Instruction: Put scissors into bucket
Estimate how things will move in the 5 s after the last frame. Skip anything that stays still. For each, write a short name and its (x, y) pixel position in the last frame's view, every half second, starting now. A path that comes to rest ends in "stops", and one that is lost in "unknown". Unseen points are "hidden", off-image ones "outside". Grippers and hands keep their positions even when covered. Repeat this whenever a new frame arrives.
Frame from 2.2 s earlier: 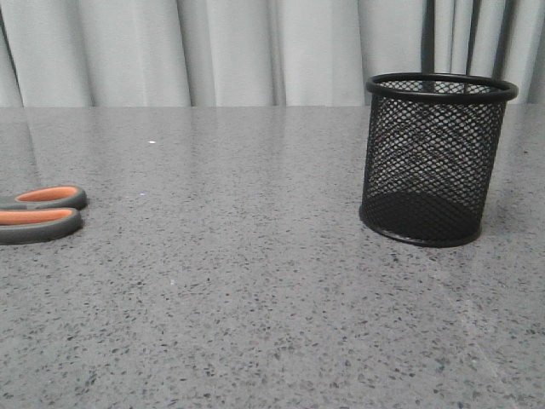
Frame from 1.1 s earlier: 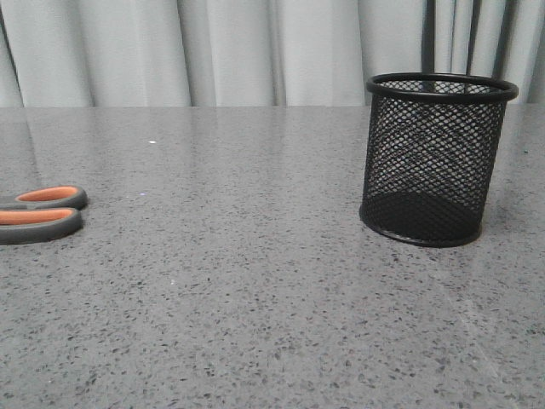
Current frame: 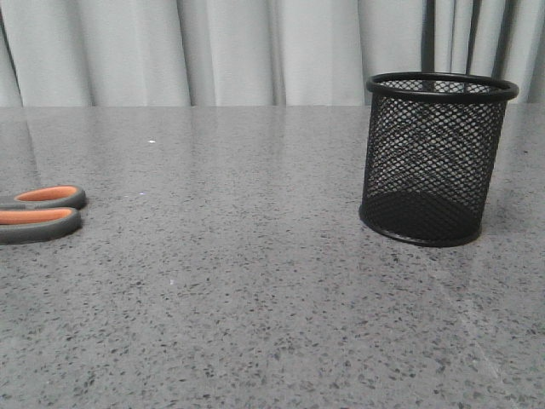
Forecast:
grey and orange scissors: (36, 215) (36, 215) (36, 215) (36, 215) (38, 212) (51, 191) (77, 125) hidden hidden hidden hidden

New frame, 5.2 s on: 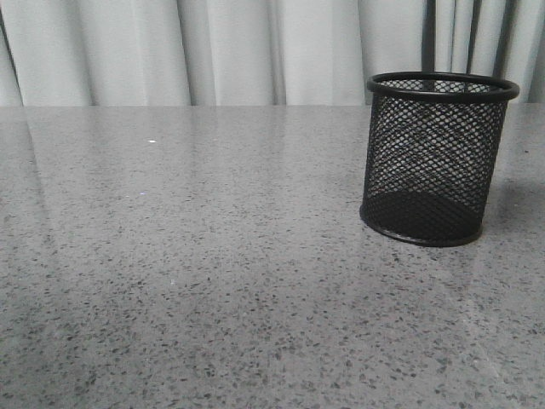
grey and orange scissors: hidden (419, 14) (462, 54) (486, 81) (485, 89) (484, 95) stops

